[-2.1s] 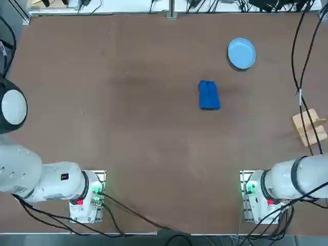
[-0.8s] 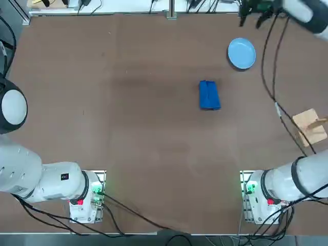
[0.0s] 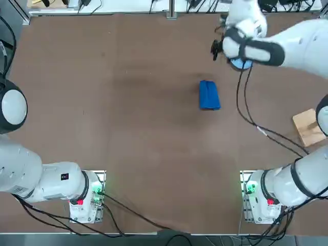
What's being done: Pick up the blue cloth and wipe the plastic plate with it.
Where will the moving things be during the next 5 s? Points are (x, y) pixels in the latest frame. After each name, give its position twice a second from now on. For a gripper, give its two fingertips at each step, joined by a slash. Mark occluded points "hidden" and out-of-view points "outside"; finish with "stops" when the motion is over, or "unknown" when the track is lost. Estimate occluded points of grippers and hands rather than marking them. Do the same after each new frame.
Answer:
blue cloth: (209, 95) (209, 95) (209, 95) (209, 95) (209, 95) (209, 95) (209, 95) (209, 96) (209, 94) (212, 82) (224, 65)
black robot gripper: (214, 60)/(228, 63) (206, 74)/(219, 76) (202, 84)/(214, 85) (198, 88)/(211, 90) (197, 92)/(210, 94) (197, 95)/(210, 96) (199, 95)/(208, 96) (201, 94)/(206, 95) (203, 92)/(206, 93) (208, 75)/(211, 75) (222, 56)/(224, 56)

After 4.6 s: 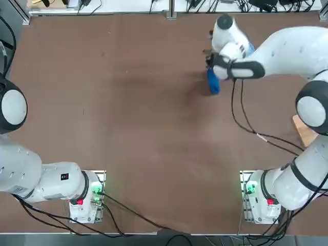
blue cloth: (213, 78) (228, 61) (243, 44) (250, 34) (253, 39) (250, 48) (250, 49) (249, 51) (249, 52) stops
black robot gripper: (209, 69)/(212, 70) (226, 52)/(229, 52) (242, 34)/(245, 34) (251, 24)/(253, 25) (253, 30)/(256, 30) (249, 40)/(252, 40) (248, 43)/(251, 44) (247, 46)/(250, 47) (247, 49)/(249, 50) (248, 50)/(250, 51) (247, 52)/(250, 53)

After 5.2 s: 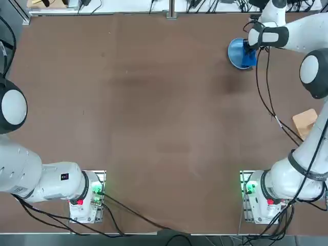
blue cloth: (249, 55) (247, 56) (244, 55) (241, 54) (239, 52) (245, 52) (248, 54) (246, 56) (242, 56) (240, 55) (244, 54)
black robot gripper: (246, 53)/(249, 54) (244, 54)/(247, 55) (239, 53)/(242, 53) (237, 50)/(239, 51) (235, 48)/(238, 48) (241, 49)/(244, 50) (244, 51)/(247, 52) (241, 54)/(243, 55) (235, 56)/(238, 56) (234, 53)/(237, 54) (239, 52)/(242, 53)

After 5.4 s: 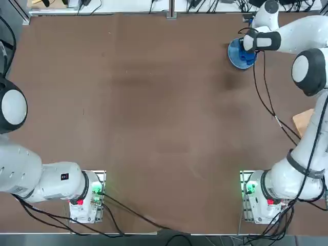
blue cloth: (247, 53) (247, 54) (245, 56) (243, 57) (240, 55) (241, 53) (245, 51) (245, 53) (241, 55) (240, 54) (239, 52)
black robot gripper: (243, 51)/(245, 52) (243, 52)/(246, 53) (241, 54)/(243, 55) (238, 56)/(240, 57) (235, 53)/(238, 54) (236, 50)/(239, 50) (241, 48)/(243, 49) (240, 50)/(243, 51) (236, 53)/(238, 54) (235, 51)/(238, 52) (235, 49)/(237, 49)

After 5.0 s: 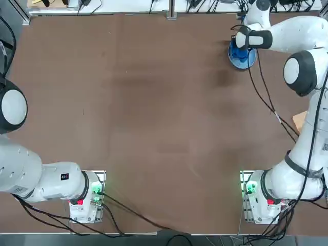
blue cloth: (239, 52) (243, 51) (244, 54) (239, 56) (238, 54) (240, 53) (242, 53) (243, 53) (240, 54) (243, 53) (246, 51)
black robot gripper: (235, 49)/(237, 49) (238, 48)/(241, 49) (240, 51)/(242, 51) (234, 54)/(237, 54) (232, 52)/(235, 52) (235, 50)/(237, 51) (237, 48)/(240, 49) (238, 49)/(240, 49) (234, 50)/(237, 51) (238, 49)/(240, 49) (241, 47)/(244, 48)

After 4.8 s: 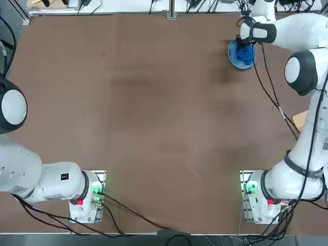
blue cloth: (244, 52) (246, 50) (242, 47) (234, 46) (224, 46) (216, 62) (212, 79) (212, 91) stops
black robot gripper: (239, 48)/(242, 48) (241, 46)/(244, 46) (241, 37)/(243, 38) (233, 34)/(236, 34) (224, 33)/(227, 33) (215, 49)/(218, 49) (211, 66)/(214, 66) (210, 79)/(213, 79) (210, 82)/(216, 83) (211, 74)/(222, 74) (213, 67)/(227, 67)

